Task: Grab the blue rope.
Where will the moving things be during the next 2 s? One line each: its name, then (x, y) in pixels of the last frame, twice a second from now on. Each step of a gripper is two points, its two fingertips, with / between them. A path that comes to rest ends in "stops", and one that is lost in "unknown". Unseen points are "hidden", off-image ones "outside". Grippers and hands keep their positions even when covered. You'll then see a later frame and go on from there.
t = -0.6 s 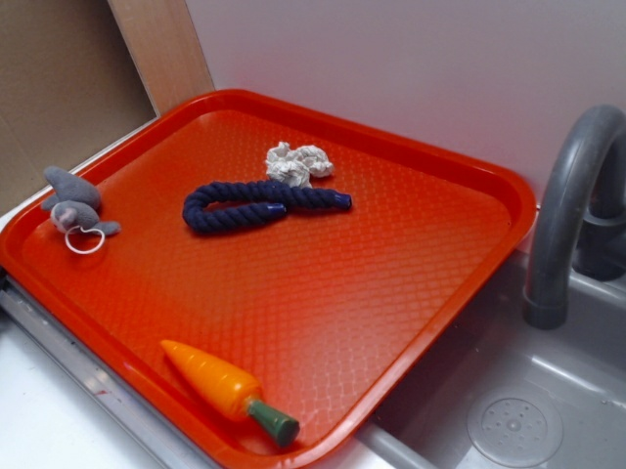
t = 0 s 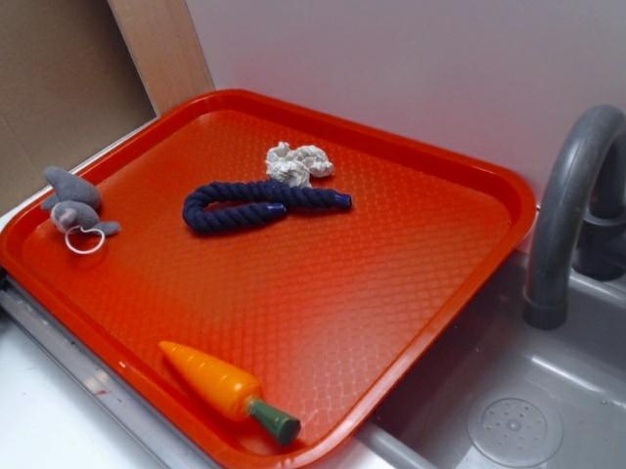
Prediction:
robot's right gripper: outside (8, 41)/(56, 28) (127, 117)/(176, 120) (184, 191)/(233, 204) (205, 198)/(248, 213)

